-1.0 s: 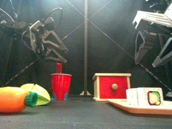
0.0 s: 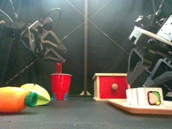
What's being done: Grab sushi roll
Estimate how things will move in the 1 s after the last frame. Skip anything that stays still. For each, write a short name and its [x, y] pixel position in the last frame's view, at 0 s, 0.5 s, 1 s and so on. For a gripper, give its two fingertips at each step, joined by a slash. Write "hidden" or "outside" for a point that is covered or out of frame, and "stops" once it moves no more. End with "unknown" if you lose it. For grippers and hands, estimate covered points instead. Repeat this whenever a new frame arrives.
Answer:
right gripper: [129, 85]/[144, 87] [127, 94]/[143, 95] [129, 97]/[146, 97]

